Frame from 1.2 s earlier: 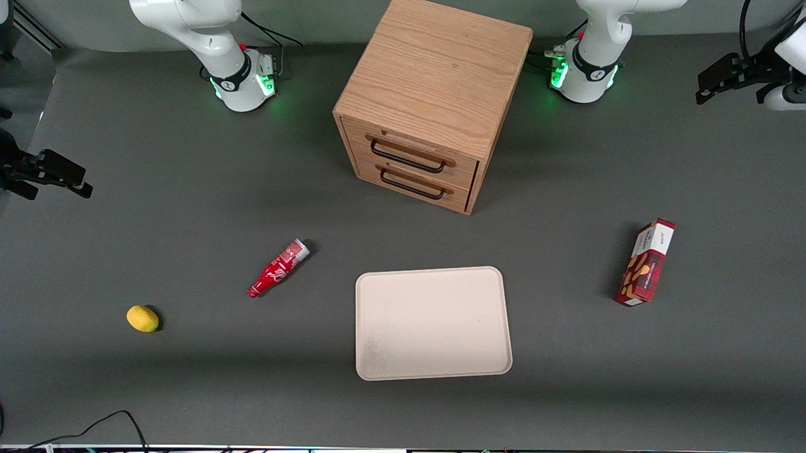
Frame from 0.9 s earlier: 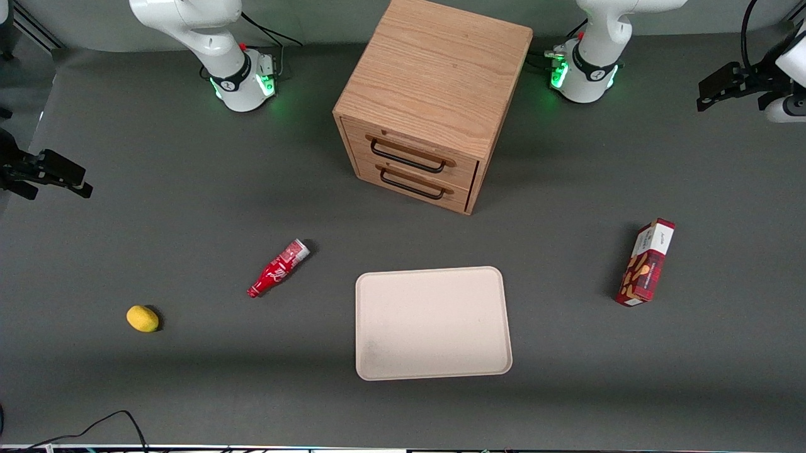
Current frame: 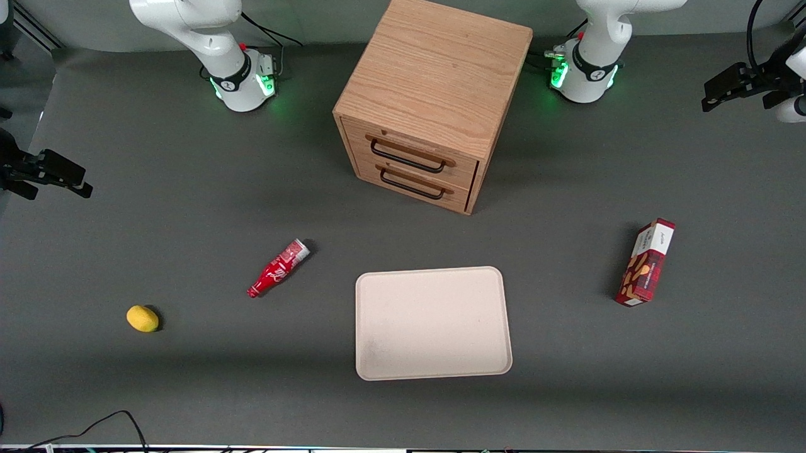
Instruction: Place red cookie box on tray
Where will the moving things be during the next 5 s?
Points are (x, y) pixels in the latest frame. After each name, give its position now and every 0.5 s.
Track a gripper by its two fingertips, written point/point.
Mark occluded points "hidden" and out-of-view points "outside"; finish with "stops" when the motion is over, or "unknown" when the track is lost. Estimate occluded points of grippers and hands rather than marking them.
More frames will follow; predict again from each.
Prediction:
red cookie box: (645, 263) (645, 263) (645, 263) (645, 263) (645, 263) (645, 263) (656, 261) (670, 259) (677, 234) (587, 268) (516, 305)
gripper: (704, 107)/(761, 104) (731, 114)/(790, 111) (723, 192)/(773, 205) (653, 239)/(687, 255) (639, 247)/(671, 262) (634, 251)/(658, 262) (641, 255)/(651, 259) (664, 253)/(675, 259) (680, 225)/(695, 227) (561, 258)/(576, 256) (504, 306)/(516, 304)

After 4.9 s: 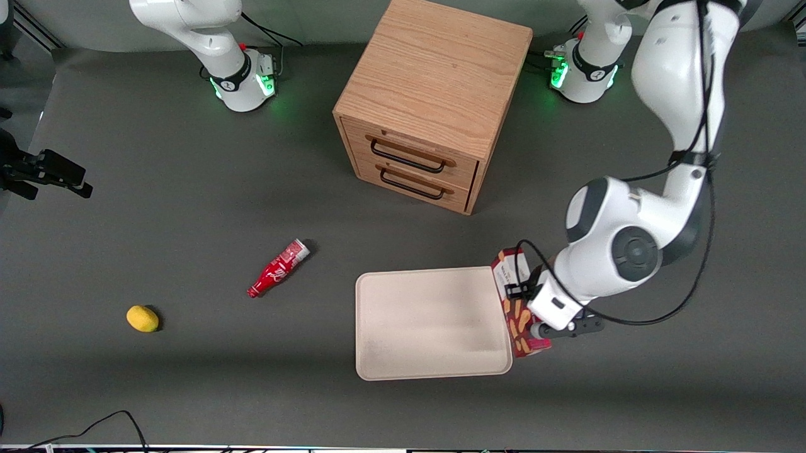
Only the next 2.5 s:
red cookie box: (521, 302) (503, 313) (500, 312) (496, 310) stops
gripper: (512, 296)/(525, 294) (493, 307)/(505, 306) (492, 306)/(504, 305) (485, 304)/(508, 304) (500, 299)/(540, 296) (630, 227)/(683, 224)

